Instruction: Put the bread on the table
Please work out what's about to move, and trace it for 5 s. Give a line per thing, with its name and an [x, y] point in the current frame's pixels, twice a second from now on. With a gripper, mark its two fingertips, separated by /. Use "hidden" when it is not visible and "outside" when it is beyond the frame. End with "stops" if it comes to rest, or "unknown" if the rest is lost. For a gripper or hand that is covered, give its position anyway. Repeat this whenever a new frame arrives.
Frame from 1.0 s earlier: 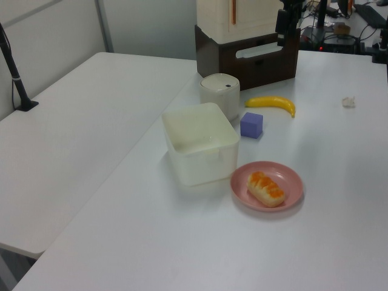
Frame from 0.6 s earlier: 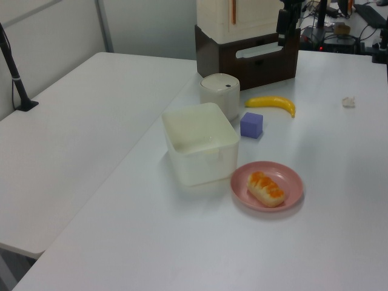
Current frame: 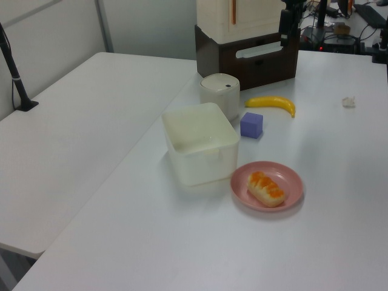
gripper: [294, 36]/[285, 46] [294, 39]/[286, 49] [294, 42]/[286, 52] [296, 48]/[290, 59] [294, 71]/[288, 83] [296, 102]/[289, 117] [287, 123]/[275, 137] [284, 155]/[268, 172] [283, 164]/[268, 184] [277, 165]/[262, 185] [275, 168]/[260, 187]

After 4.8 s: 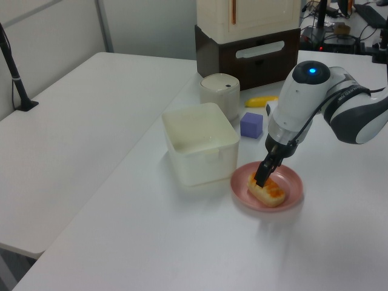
bread loaf with orange top: [266, 189] [265, 190] [261, 187] [264, 175] [280, 145] [294, 133] [301, 141] [308, 147] stops
gripper: [276, 165]/[260, 183] [271, 176]/[255, 195] [261, 185]/[257, 190] [259, 174]/[259, 177] [278, 140]/[279, 143] [290, 129]/[291, 131] [299, 136]/[301, 139] [289, 117]/[297, 137] [282, 77]/[286, 94] [281, 49]/[277, 61] [287, 41]/[278, 52]

